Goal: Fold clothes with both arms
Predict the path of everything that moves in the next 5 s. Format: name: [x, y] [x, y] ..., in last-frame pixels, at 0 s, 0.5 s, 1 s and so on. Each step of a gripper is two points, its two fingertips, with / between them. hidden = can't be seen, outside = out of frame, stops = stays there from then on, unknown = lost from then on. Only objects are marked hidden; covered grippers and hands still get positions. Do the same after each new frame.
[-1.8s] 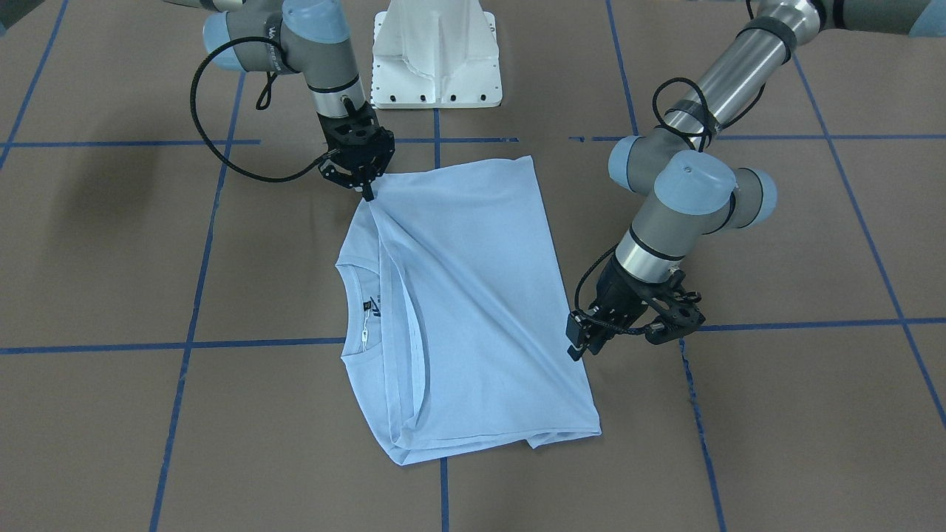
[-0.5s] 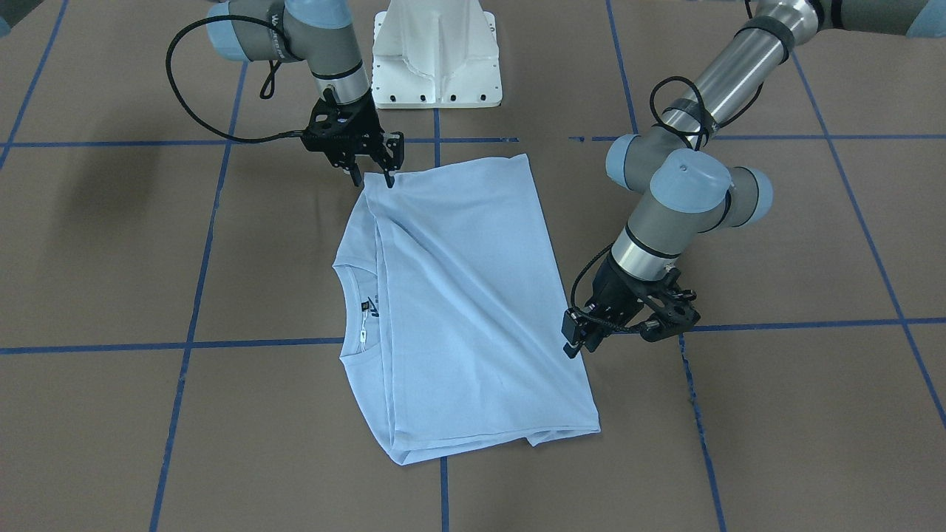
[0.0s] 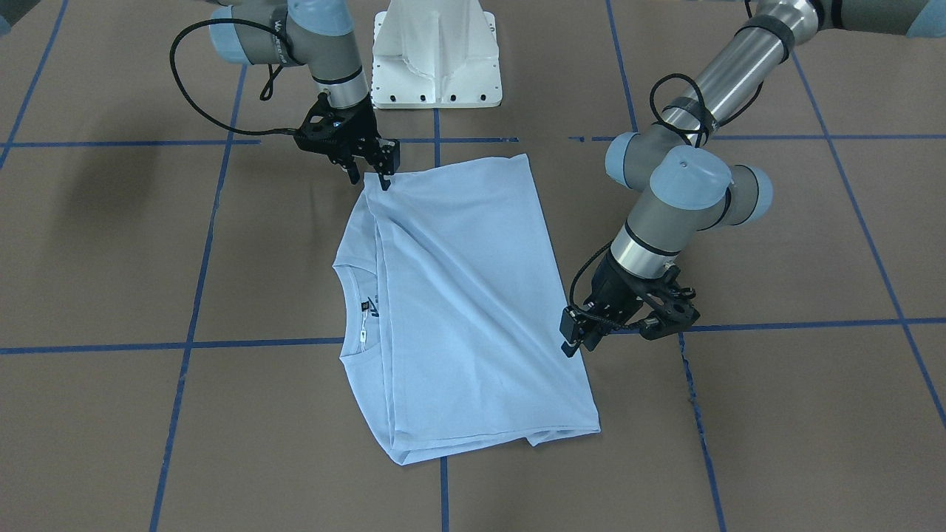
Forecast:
robot's left gripper: [585, 353]/[565, 359] [585, 353]/[564, 359] [584, 352]/[564, 358] [585, 353]/[565, 358] [584, 352]/[563, 358] [582, 351]/[562, 356] [587, 344]/[567, 349] [576, 320]/[556, 325] [536, 218]/[517, 223] [529, 156]/[511, 165] [521, 147]/[505, 155]
robot's right gripper: [385, 191]/[356, 185] [384, 193]/[356, 187] [382, 193]/[360, 188] [379, 194]/[361, 190] [378, 195]/[360, 190] [378, 194]/[364, 191] [376, 192]/[373, 191] [376, 185]/[373, 185] [370, 174]/[368, 174] [367, 169]/[365, 168] [366, 168]/[364, 167]

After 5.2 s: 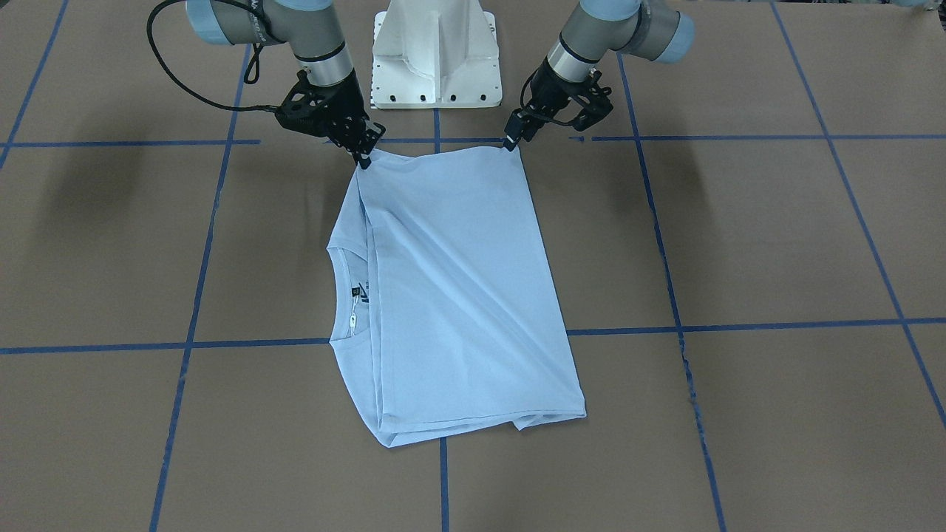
light blue T-shirt: [451, 299] [451, 299] [451, 299] [451, 299] [448, 294] [440, 279] [429, 253] [425, 243] [424, 239] [423, 243] [426, 267]
robot's left gripper: [521, 148]/[504, 157] [519, 150]/[502, 158] [514, 150]/[499, 157] [507, 155]/[505, 156] [503, 151]/[503, 151] [496, 125]/[496, 125] [489, 106]/[489, 106] [486, 97]/[486, 97] [486, 93]/[486, 93] [495, 120]/[494, 120] [511, 188]/[511, 188]
robot's right gripper: [366, 168]/[364, 167] [366, 168]/[364, 167] [366, 168]/[364, 167] [366, 168]/[364, 167] [365, 167]/[363, 166] [354, 155]/[352, 155] [345, 121]/[343, 121] [349, 106]/[347, 106] [350, 108]/[348, 107] [343, 137]/[341, 136] [348, 216]/[346, 215]

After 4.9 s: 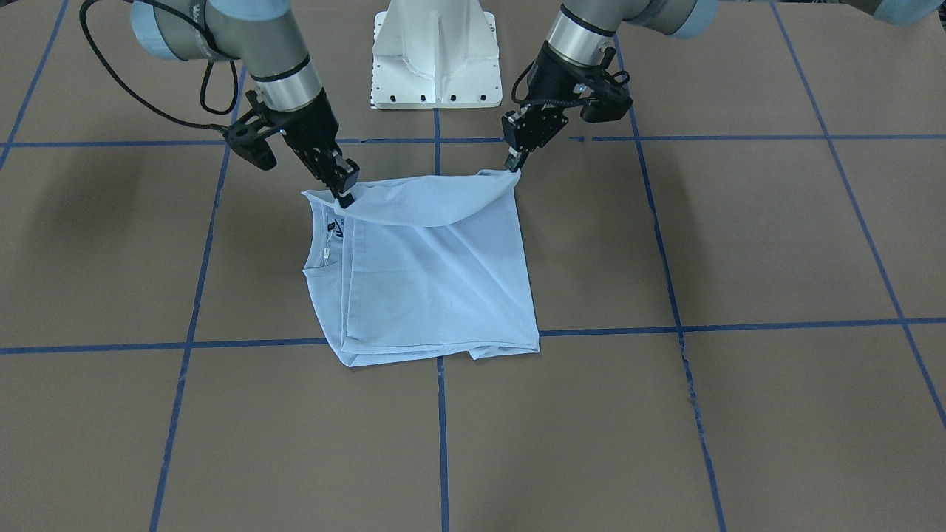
light blue T-shirt: [426, 266] [425, 273] [425, 280] stops
robot's left gripper: [508, 177]/[508, 177] [529, 260]/[529, 261] [562, 349]/[556, 351] [604, 385]/[580, 391] [722, 369]/[694, 366] [924, 348]/[887, 340] outside outside outside stops
robot's right gripper: [348, 205]/[346, 204] [357, 280]/[355, 278] [359, 350]/[351, 345] [324, 409]/[278, 389] [190, 408]/[135, 399] [0, 382]/outside outside outside outside outside outside

